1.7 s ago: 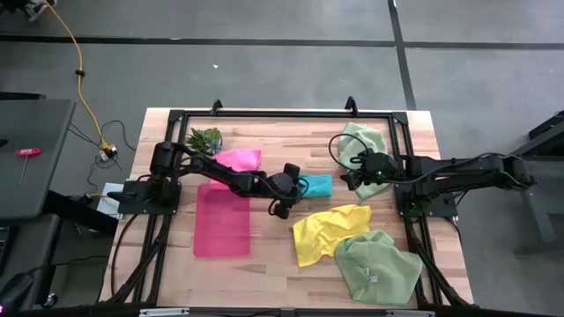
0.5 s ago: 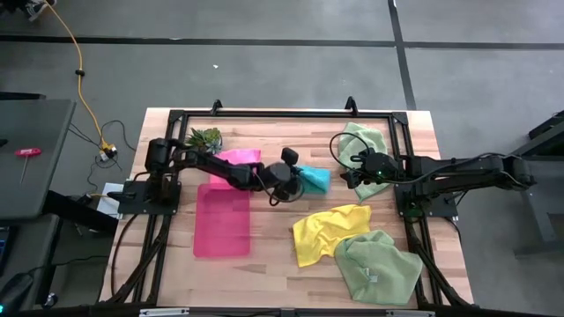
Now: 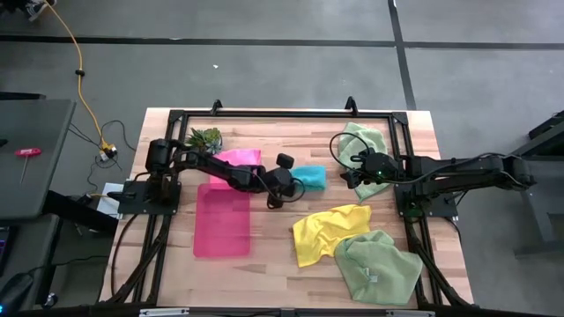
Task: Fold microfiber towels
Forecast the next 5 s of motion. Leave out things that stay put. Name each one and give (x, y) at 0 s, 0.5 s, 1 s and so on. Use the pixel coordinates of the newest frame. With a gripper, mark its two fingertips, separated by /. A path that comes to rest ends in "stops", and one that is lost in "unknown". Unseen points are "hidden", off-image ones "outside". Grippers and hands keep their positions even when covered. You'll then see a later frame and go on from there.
teal towel: (306, 179) (305, 184) (304, 188) (304, 189) (304, 190) (303, 192) (303, 192) (303, 193) (303, 192) (303, 182) (267, 179)
robot's left gripper: (295, 179)/(295, 180) (295, 180)/(294, 185) (296, 196)/(294, 203) (299, 195)/(297, 202) (302, 190)/(302, 198) (301, 206)/(300, 214) (300, 168)/(302, 175) (298, 177)/(302, 188) (296, 188)/(298, 198) (298, 191)/(298, 191) (270, 171)/(270, 171)

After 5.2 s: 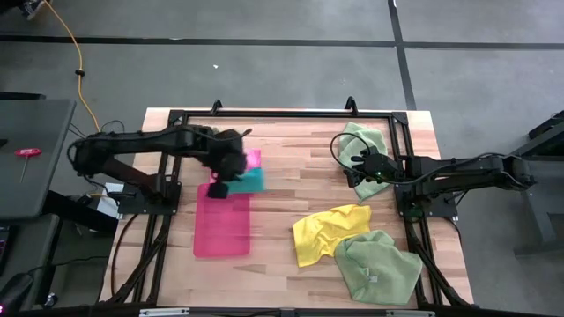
teal towel: (242, 181) (226, 197) stops
robot's left gripper: (239, 179)/(239, 179) (221, 199)/(221, 199) (227, 198)/(227, 198) (226, 194)/(226, 197) (230, 180)/(227, 193) (263, 144)/(264, 159) (266, 145)/(269, 156) stops
robot's right gripper: (344, 170)/(352, 167) (344, 171)/(352, 167) (343, 172)/(352, 169) (344, 172)/(352, 169) (344, 172)/(352, 169) (341, 171)/(349, 167) (329, 162)/(333, 156) (329, 162)/(333, 155) (336, 189)/(339, 181) (344, 218)/(344, 208) (344, 218)/(345, 206)

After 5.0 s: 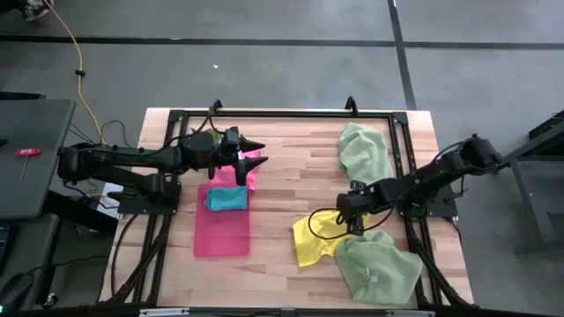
yellow towel: (329, 232) (329, 233) (321, 221) (305, 190) (304, 188) (305, 188) (305, 188) (305, 188) (305, 187) (305, 165) (302, 165)
robot's left gripper: (266, 146)/(268, 157) (266, 146)/(268, 157) (266, 146)/(268, 157) (266, 146)/(269, 157) (276, 166)/(279, 178) (280, 173)/(281, 184) (279, 177)/(280, 185) (278, 174)/(278, 181) (275, 172)/(275, 173) (271, 106)/(271, 106) (257, 54)/(257, 54)
robot's right gripper: (344, 217)/(345, 206) (343, 210)/(343, 209) (319, 180)/(319, 180) (317, 144)/(317, 144) (323, 160)/(323, 160) (320, 159)/(320, 159) (319, 159)/(319, 159) (319, 158)/(319, 158) (321, 158)/(321, 158) (340, 118)/(340, 118) (353, 76)/(353, 76)

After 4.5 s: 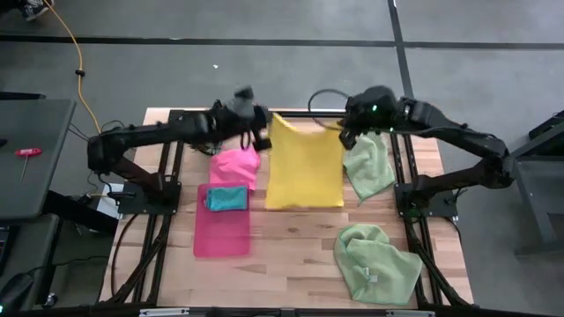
yellow towel: (305, 166) (303, 165) (300, 164) (298, 176) (299, 197) (300, 191) (300, 188) (299, 187) (298, 186) stops
robot's left gripper: (272, 111)/(272, 111) (258, 52)/(258, 52) (262, 139)/(262, 139) (255, 212)/(255, 212) (261, 217)/(261, 217) (263, 175)/(263, 175) (262, 172)/(262, 172) (259, 166)/(259, 166) (257, 161)/(257, 161) (258, 161)/(258, 161) (256, 156)/(257, 160)
robot's right gripper: (339, 122)/(339, 122) (352, 76)/(352, 76) (337, 145)/(337, 145) (335, 208)/(335, 208) (335, 215)/(335, 215) (340, 176)/(340, 176) (339, 168)/(339, 168) (336, 167)/(336, 167) (336, 164)/(336, 164) stops

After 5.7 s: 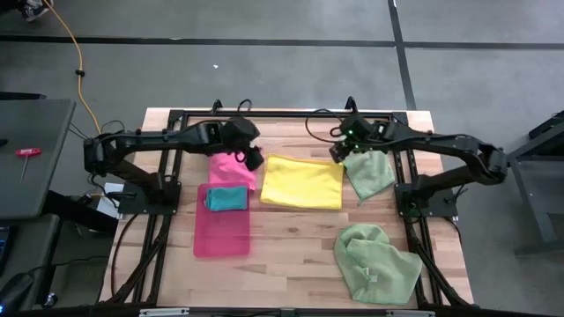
robot's left gripper: (256, 139)/(262, 149) (270, 174)/(273, 184) (268, 143)/(273, 150) (265, 151)/(272, 156) (265, 150)/(271, 156) (267, 155)/(270, 159) (271, 155)/(271, 155) stops
robot's right gripper: (335, 149)/(344, 143) (329, 184)/(336, 178) (326, 182)/(333, 176) (326, 181)/(333, 175) (326, 180)/(333, 174) (326, 180)/(333, 173) (328, 172)/(335, 166) (341, 162)/(349, 159) (340, 166)/(346, 160) (340, 166)/(344, 159) (340, 162)/(340, 162)

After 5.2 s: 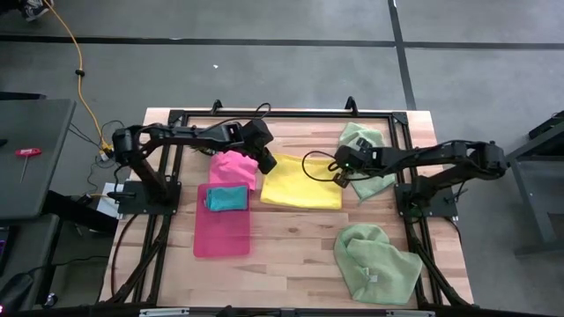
robot's left gripper: (270, 154)/(270, 154) (263, 170)/(263, 170) (261, 194)/(261, 194) (258, 205)/(258, 205) (256, 211)/(256, 211) (261, 179)/(261, 179) (261, 175)/(261, 175) (259, 166)/(259, 166) (259, 162)/(259, 162) (258, 159)/(259, 160) (257, 148)/(261, 154)
robot's right gripper: (341, 160)/(341, 160) (335, 175)/(335, 175) (341, 199)/(341, 199) (345, 213)/(345, 213) (349, 222)/(349, 222) (345, 182)/(345, 182) (344, 175)/(344, 175) (343, 172)/(343, 172) (342, 168)/(342, 168) (341, 167)/(341, 167) (339, 161)/(347, 157)

